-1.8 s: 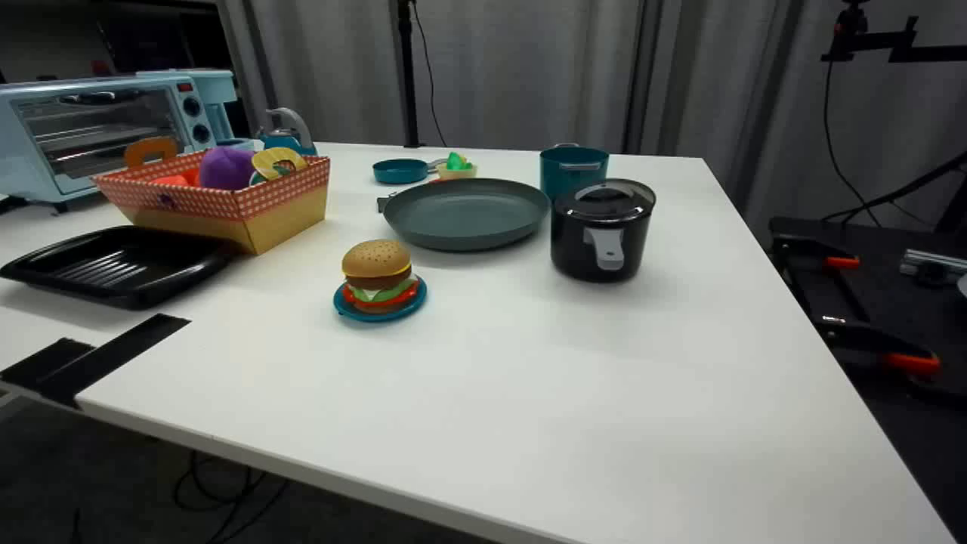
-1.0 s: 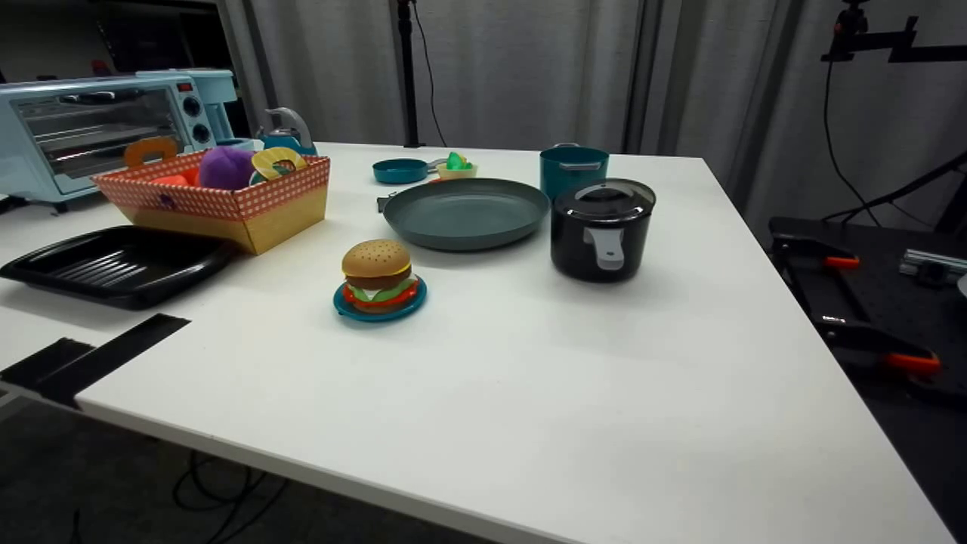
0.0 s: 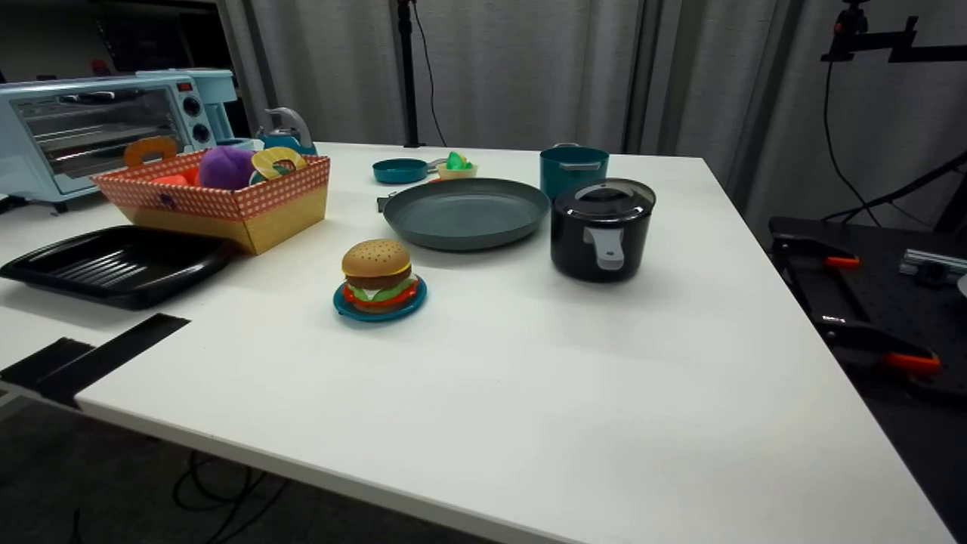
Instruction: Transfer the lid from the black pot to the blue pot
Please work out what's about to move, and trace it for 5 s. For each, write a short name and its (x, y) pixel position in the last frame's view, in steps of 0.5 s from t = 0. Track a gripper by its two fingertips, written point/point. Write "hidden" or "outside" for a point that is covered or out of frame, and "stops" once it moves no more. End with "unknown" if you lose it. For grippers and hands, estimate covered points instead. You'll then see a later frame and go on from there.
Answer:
gripper: outside (640, 1)/(621, 15) (653, 52)/(638, 74) (660, 92)/(659, 123) (653, 119)/(660, 155) (634, 142)/(639, 178) (617, 154)/(623, 191) (600, 162)/(605, 198) (595, 185)/(597, 200) (594, 189)/(595, 196) (588, 190)/(587, 196)

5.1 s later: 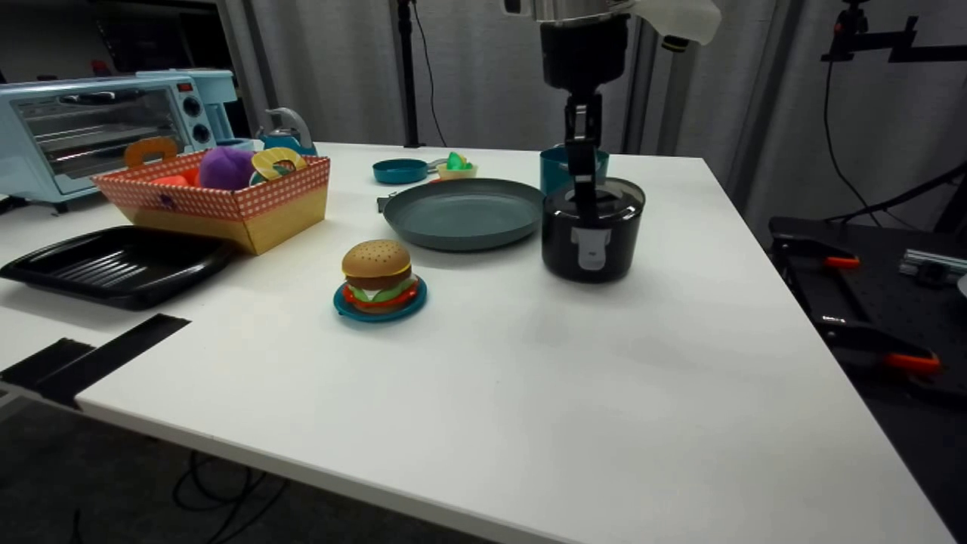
glass pot lid: (595, 198) (593, 122) (595, 48) (595, 15) (577, 76) (568, 113) (570, 120) (575, 127) (576, 138) (574, 149) (574, 151)
gripper: (586, 190)/(585, 197) (582, 165)/(579, 171) (596, 8)/(592, 12) outside (571, 78)/(566, 82) (566, 108)/(559, 112) (569, 111)/(562, 115) (573, 117)/(566, 121) (581, 126)/(572, 130) (591, 127)/(558, 142) (589, 120)/(545, 143)

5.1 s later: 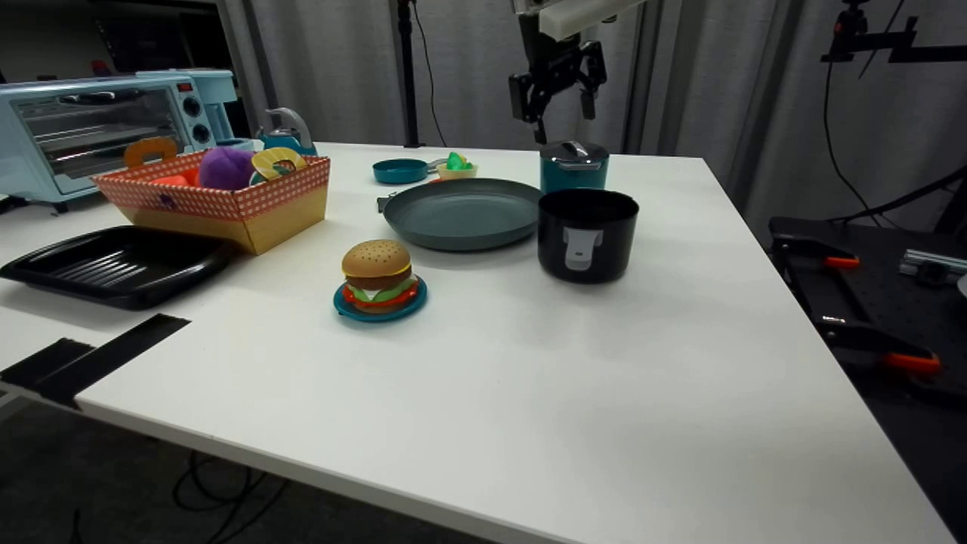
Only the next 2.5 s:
gripper: (588, 118)/(544, 142) (585, 75)/(547, 96) (613, 30)/(587, 43) (673, 31)/(659, 39) (731, 10)/(726, 15) outside/(742, 2)

